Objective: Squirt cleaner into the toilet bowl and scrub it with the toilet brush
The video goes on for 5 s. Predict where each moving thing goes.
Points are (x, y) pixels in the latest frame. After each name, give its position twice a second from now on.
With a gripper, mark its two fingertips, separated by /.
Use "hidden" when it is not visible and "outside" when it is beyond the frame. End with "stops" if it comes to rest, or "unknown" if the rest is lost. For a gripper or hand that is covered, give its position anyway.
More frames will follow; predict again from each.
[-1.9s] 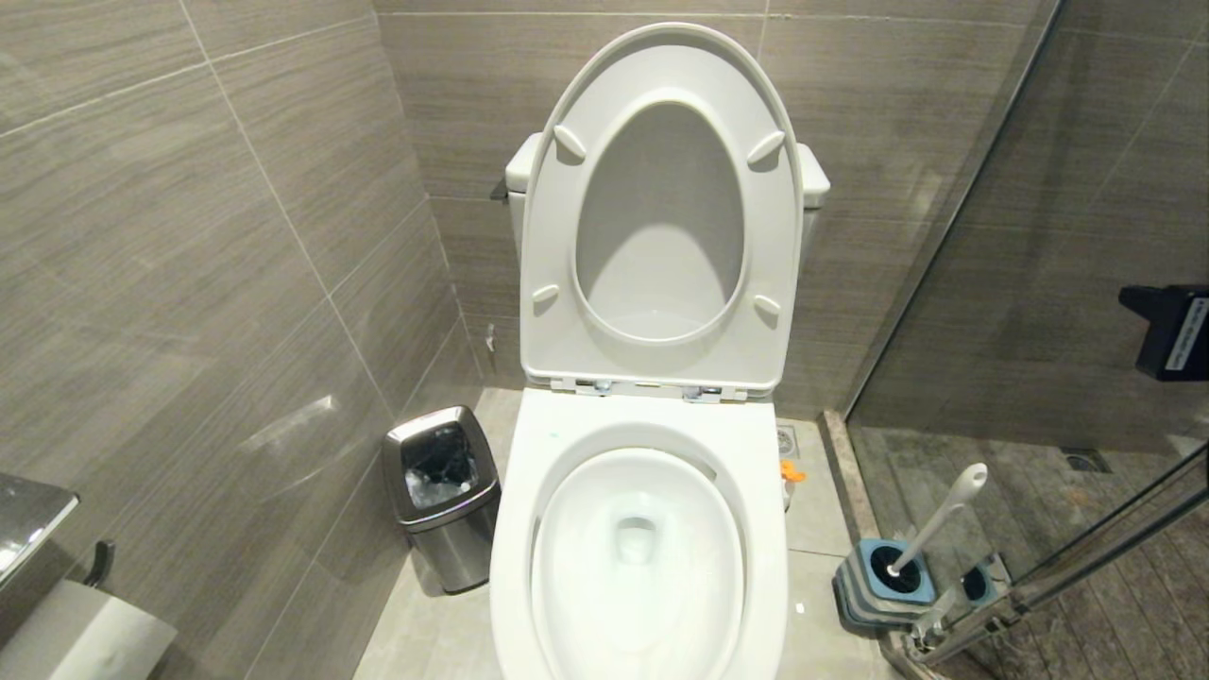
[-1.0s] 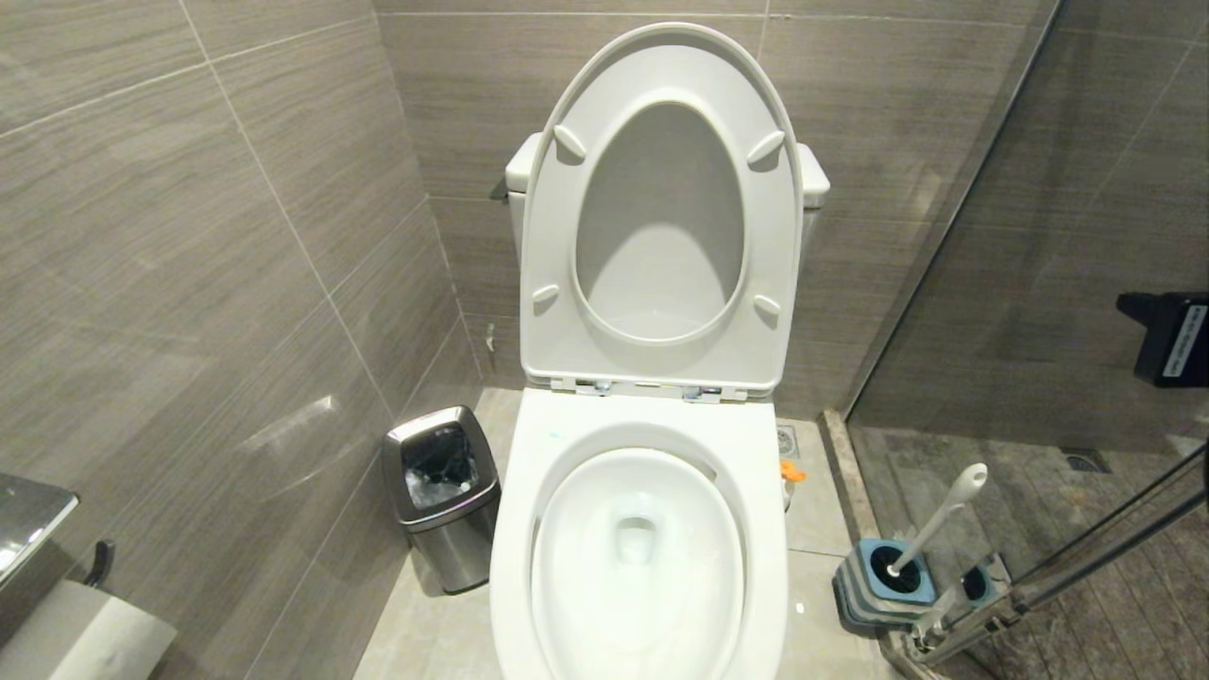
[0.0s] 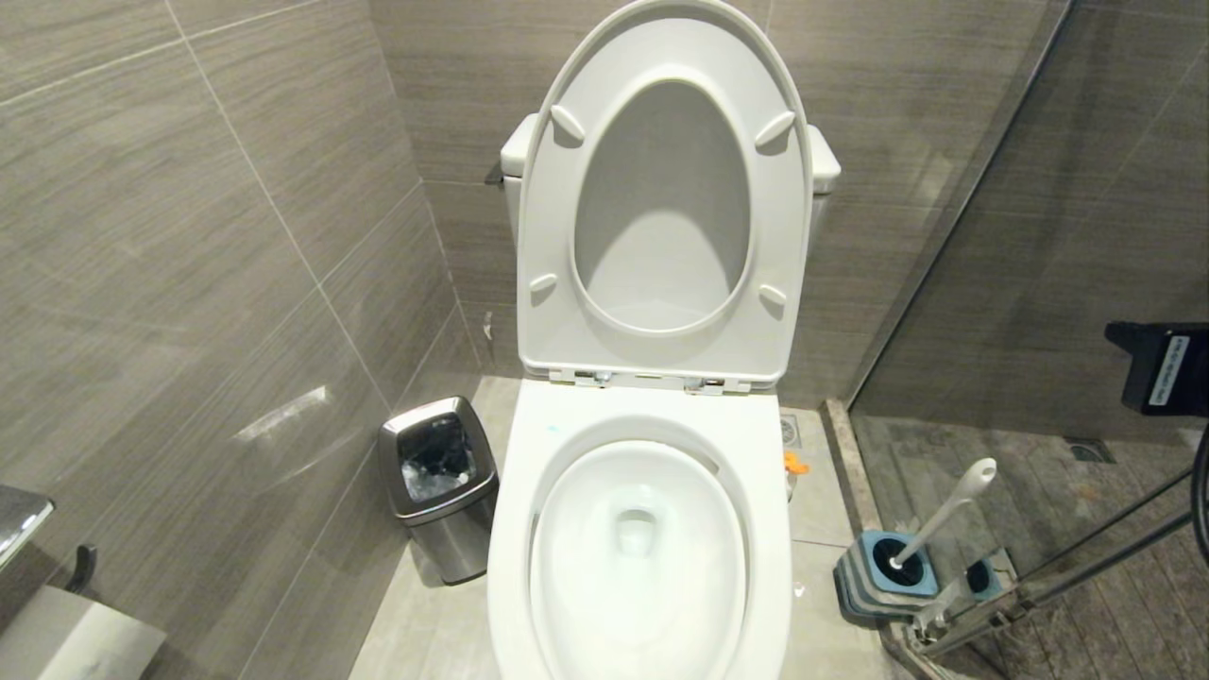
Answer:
white cleaner bottle with orange cap: (776, 504) (784, 479) (793, 460) (801, 442) (808, 427) stops
robot's right gripper: (1113, 328)/(1115, 328) (1110, 330)/(1112, 330) (1105, 332)/(1107, 332) (1100, 346)/(1103, 346) (1098, 368)/(1100, 368) (1111, 403)/(1113, 403) (1021, 439)/(1023, 439) (933, 489)/(934, 490) (887, 486)/(913, 489) (850, 476)/(909, 478) (823, 449)/(888, 446)

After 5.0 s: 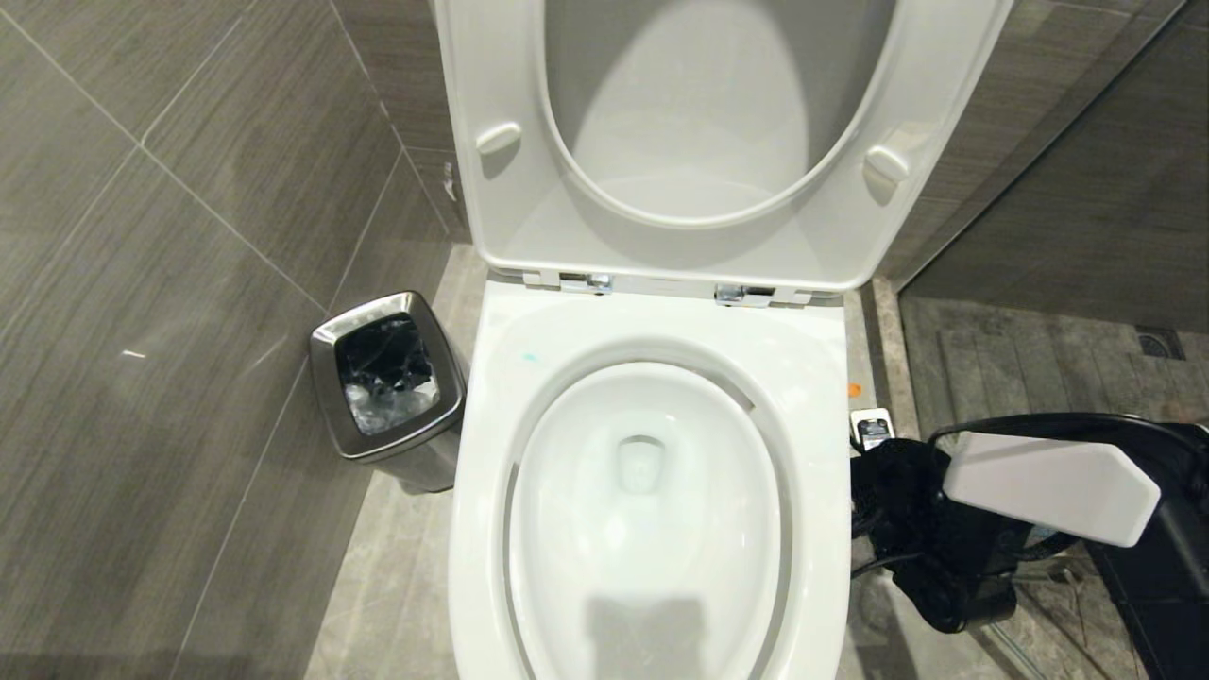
robot's right gripper: (823, 449)/(888, 446) (793, 438)/(857, 431) (791, 440)/(855, 432) (785, 442)/(848, 433) (784, 438)/(846, 430) (783, 397)/(847, 396) (778, 412)/(840, 408) stops

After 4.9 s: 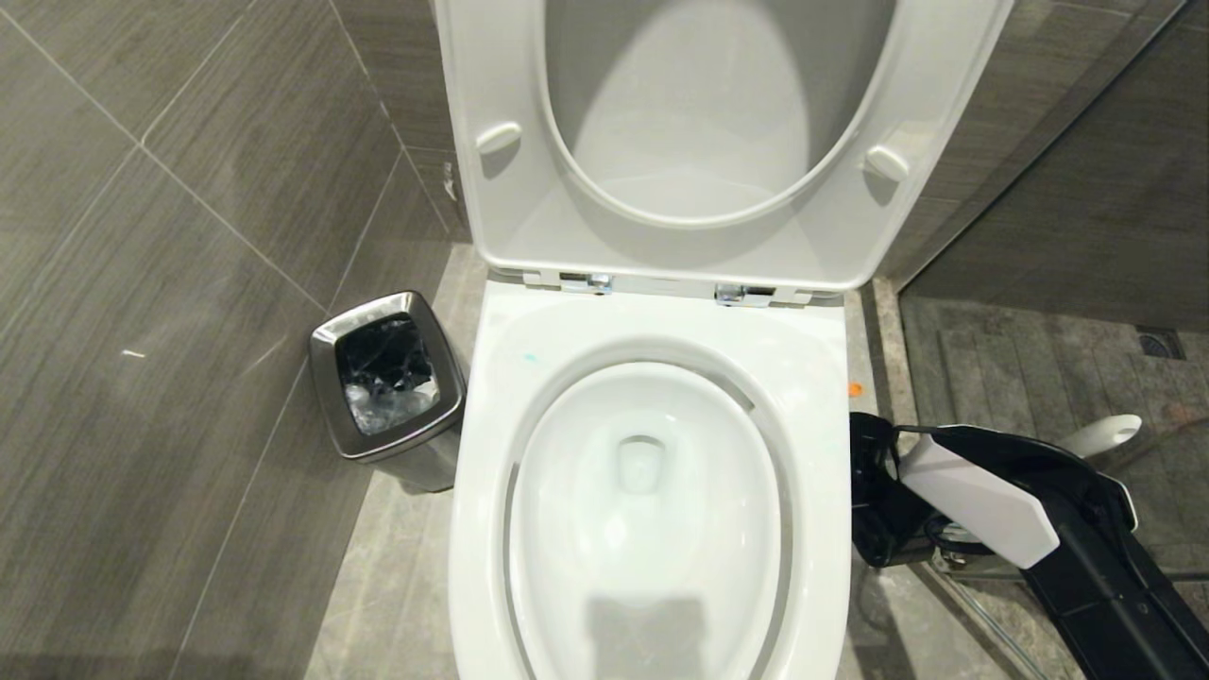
white cleaner bottle with orange cap: (808, 427) (808, 427) (808, 424) (808, 423) (808, 423) (807, 421) (805, 419) (811, 402) (819, 384) (845, 359) (894, 314)
robot's right gripper: (777, 420)/(836, 406) (776, 418)/(835, 404) (773, 410)/(832, 396) (770, 411)/(828, 397) (770, 412)/(828, 398) (783, 407)/(815, 399) (785, 405)/(814, 398) (789, 399)/(818, 393) (808, 377)/(839, 373) (839, 356)/(872, 352) (878, 314)/(918, 311)

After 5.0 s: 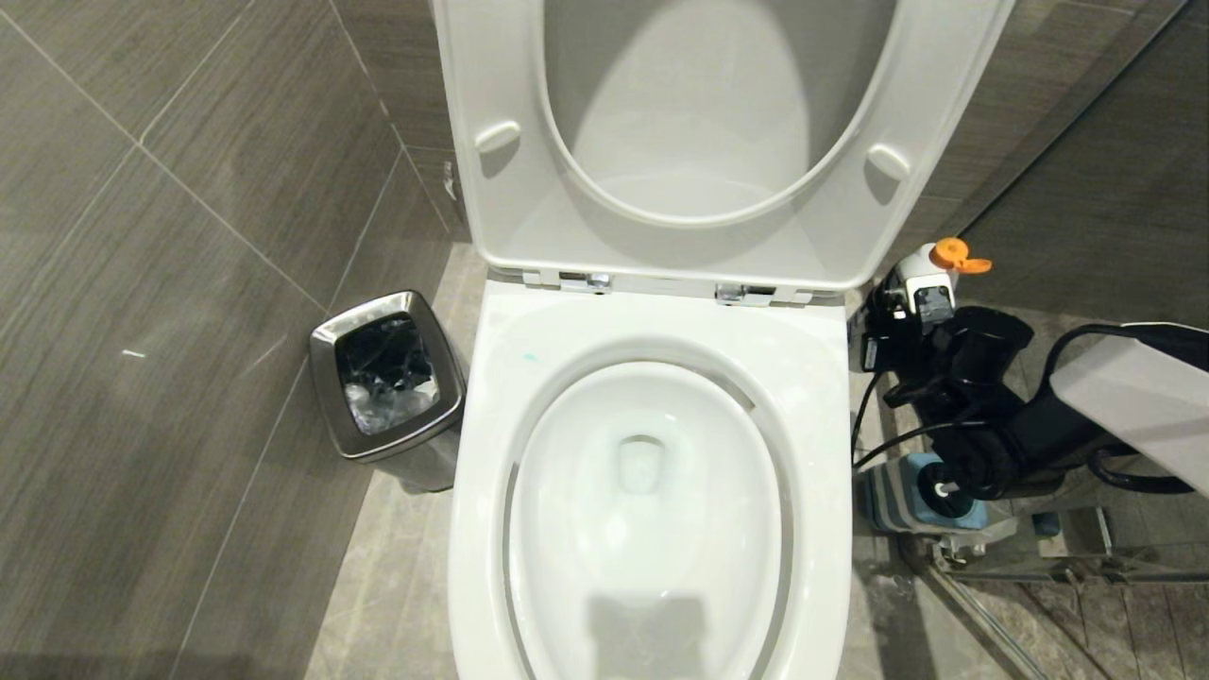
white cleaner bottle with orange cap: (894, 314) (955, 259) (1022, 264) (1089, 273) (1105, 275) (1075, 269) (1009, 244) (923, 262) (935, 277) (940, 289) (920, 316)
robot's right gripper: (878, 314)/(918, 311) (921, 270)/(971, 264) (1021, 267)/(1088, 256) (1104, 308)/(1181, 287) (1063, 314)/(1134, 272) (1054, 309)/(1109, 246) (1024, 294)/(1055, 224) (946, 304)/(951, 236) (1001, 319)/(989, 248) (1025, 311)/(998, 243) (992, 331)/(955, 271)

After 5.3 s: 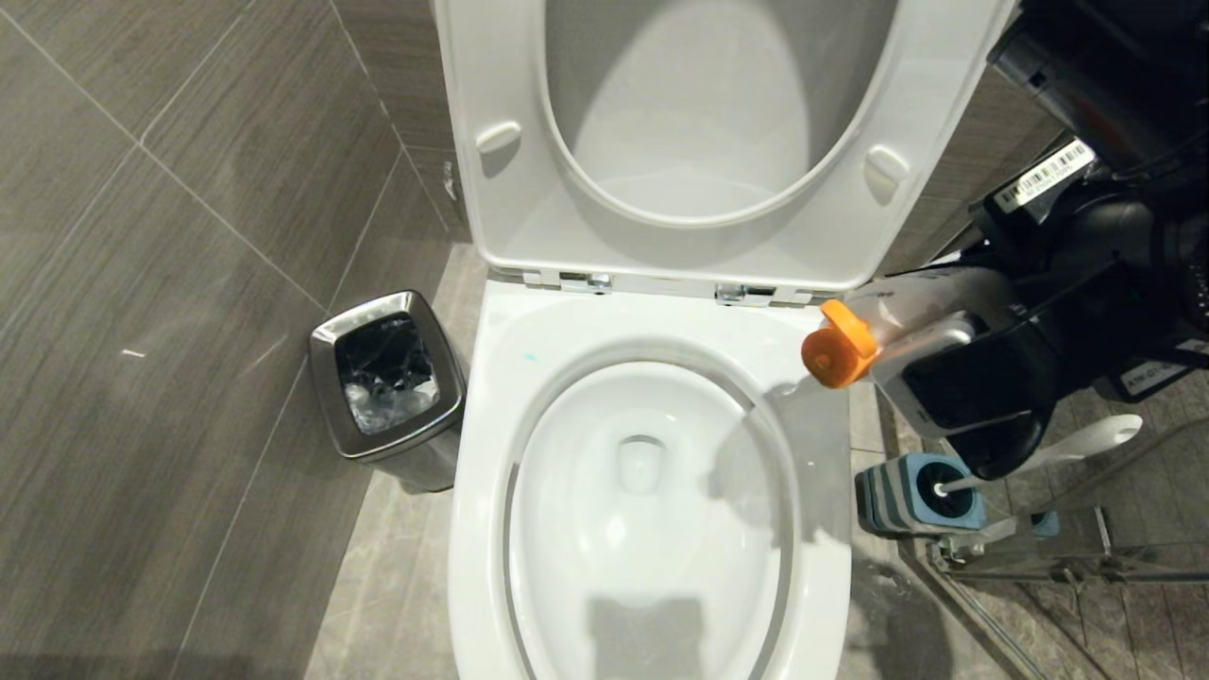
white cleaner bottle with orange cap: (935, 321) (922, 315) (909, 309) (883, 299) (855, 289) (827, 278) (812, 263) (883, 266) (954, 268) (992, 250) (1059, 252)
robot's right gripper: (1033, 312)/(991, 253) (1058, 286)/(1011, 226) (1050, 265)/(998, 207) (1045, 260)/(993, 203) (1010, 254)/(971, 191) (961, 253)/(928, 190) (946, 257)/(931, 186) (993, 325)/(1004, 250) (994, 335)/(1030, 260) (953, 362)/(1003, 297) (1042, 303)/(1115, 252)

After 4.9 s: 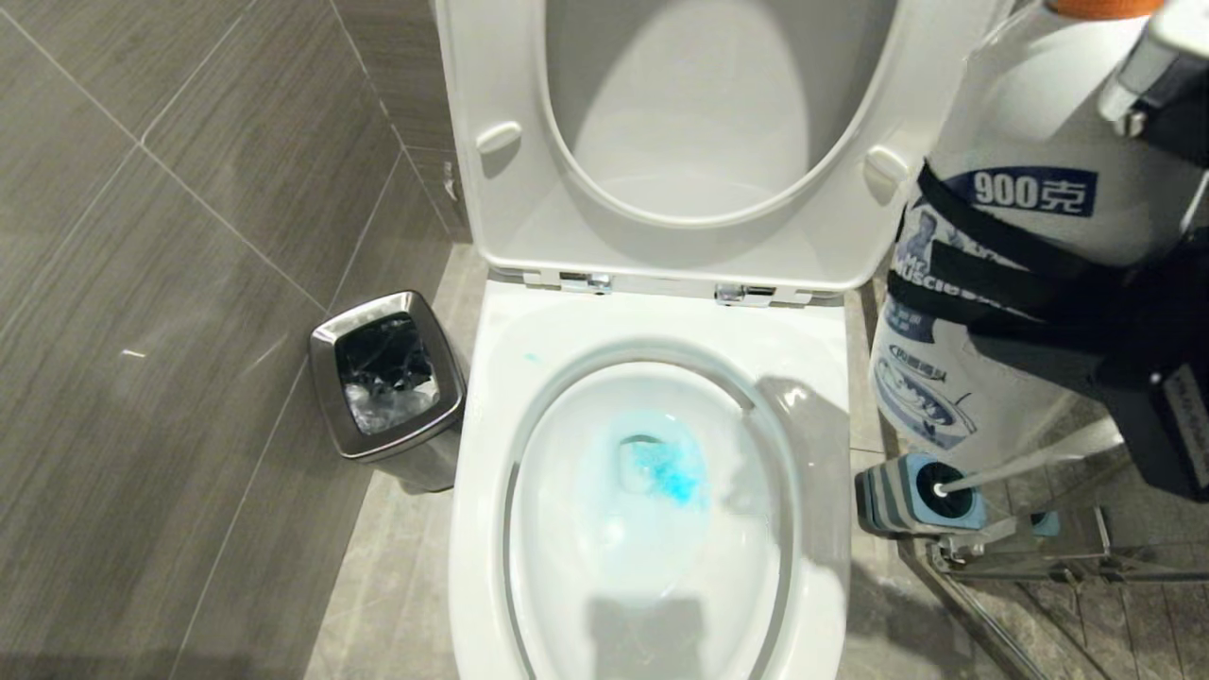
white cleaner bottle with orange cap: (1020, 236) (1159, 298) (1194, 382) (1107, 283) (1016, 300) (924, 327) (903, 329) (887, 330) (869, 333) (843, 355) (817, 376)
robot's right gripper: (997, 320)/(1062, 265) (1199, 320)/outside outside (1103, 305)/(1179, 289) (937, 280)/(980, 276) (899, 351)/(934, 343) (910, 379)/(944, 372) (894, 367)/(928, 362) (857, 345)/(887, 342) (825, 348)/(852, 345) (795, 367)/(819, 363)

